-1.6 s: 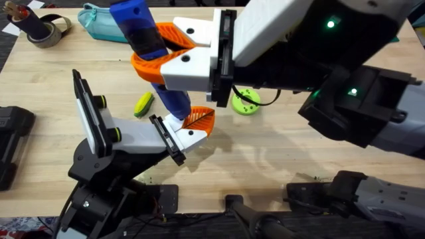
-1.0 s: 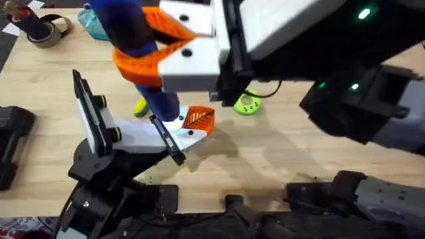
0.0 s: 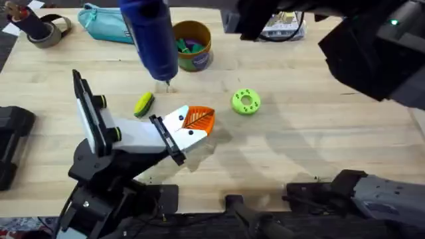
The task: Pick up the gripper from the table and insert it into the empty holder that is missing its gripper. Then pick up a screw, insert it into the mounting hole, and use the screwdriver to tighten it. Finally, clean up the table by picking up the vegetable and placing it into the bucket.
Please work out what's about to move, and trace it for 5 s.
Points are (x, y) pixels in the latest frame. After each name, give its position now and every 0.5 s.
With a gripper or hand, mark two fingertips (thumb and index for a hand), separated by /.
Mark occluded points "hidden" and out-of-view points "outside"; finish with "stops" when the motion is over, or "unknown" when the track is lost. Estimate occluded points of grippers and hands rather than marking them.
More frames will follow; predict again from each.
blue electric screwdriver: (146, 17) (140, 27) (137, 36) (145, 40) (150, 40) (148, 41) (149, 46) (150, 49) (150, 49) (152, 48) (153, 45)
robot's right gripper: outside outside (107, 26)/(106, 24) (118, 35)/(118, 33) (127, 33)/(127, 31) (128, 41)/(128, 40) (129, 44)/(129, 42) (134, 47)/(134, 46) (134, 48)/(134, 47) (136, 47)/(136, 46) (138, 46)/(138, 44)

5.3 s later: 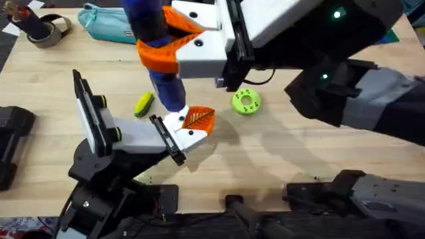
blue electric screwdriver: (153, 42) (153, 45) (153, 48) (153, 49) (153, 43) (153, 33) (148, 27) (148, 34) (147, 42) (147, 45) (147, 45)
robot's right gripper: (136, 39)/(136, 37) (136, 44)/(137, 42) (137, 47)/(137, 46) (139, 50)/(139, 49) (135, 42)/(135, 40) (134, 33)/(134, 32) (121, 12)/(121, 11) (130, 33)/(130, 32) (128, 43)/(128, 42) stops

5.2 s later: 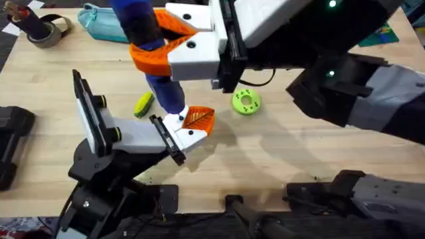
blue electric screwdriver: (147, 45) (148, 47) (149, 49) (150, 49) (151, 50) (153, 53) (155, 56) (156, 54) (157, 51) (155, 53) (156, 59)
robot's right gripper: (129, 43)/(130, 42) (131, 46)/(132, 45) (134, 48)/(134, 47) (135, 48)/(135, 47) (136, 49)/(136, 48) (136, 51)/(136, 50) (140, 56)/(140, 55) (141, 55)/(141, 53) (142, 50)/(142, 49) (142, 50)/(142, 49) (137, 61)/(137, 60)

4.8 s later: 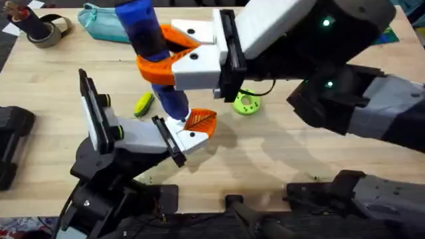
blue electric screwdriver: (152, 57) (162, 63) (161, 56) (156, 56) (149, 55) (147, 53) (144, 47) (139, 52) (140, 54) (141, 56) (142, 58)
robot's right gripper: (138, 58)/(138, 57) (148, 67)/(148, 66) (146, 58)/(147, 58) (140, 59)/(140, 58) (134, 57)/(135, 56) (134, 56)/(134, 54) (129, 48)/(129, 47) (126, 55)/(126, 54) (127, 58)/(127, 57) (127, 60)/(127, 59) (129, 64)/(129, 62)

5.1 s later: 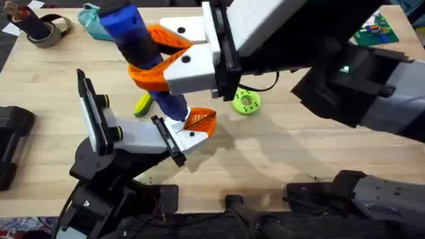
blue electric screwdriver: (143, 58) (143, 58) (138, 53) (135, 48) (140, 54) (141, 53) (142, 53) (142, 53) (142, 53) (141, 54) (142, 57)
robot's right gripper: (129, 64)/(129, 62) (129, 63)/(129, 62) (125, 58)/(125, 56) (121, 50)/(121, 49) (126, 58)/(126, 57) (127, 57)/(127, 56) (127, 54)/(127, 53) (129, 56)/(129, 54) (129, 56)/(129, 55) (129, 57)/(129, 55) (127, 59)/(127, 58)

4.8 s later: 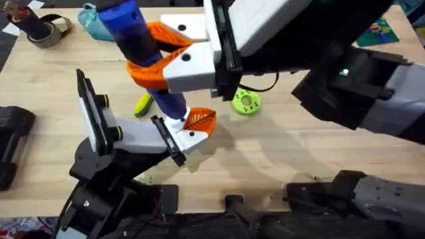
blue electric screwdriver: (141, 56) (143, 58) (144, 59) (144, 52) (143, 28) (142, 6) (140, 8) (141, 10) (142, 10) (166, 12) (227, 17)
human hand: outside outside outside outside outside outside outside outside outside (220, 33)/(146, 16) (246, 46)/(211, 25)
robot's right gripper: (127, 59)/(127, 58) (130, 62)/(130, 61) (130, 62)/(130, 61) (128, 54)/(128, 53) outside outside outside outside stops

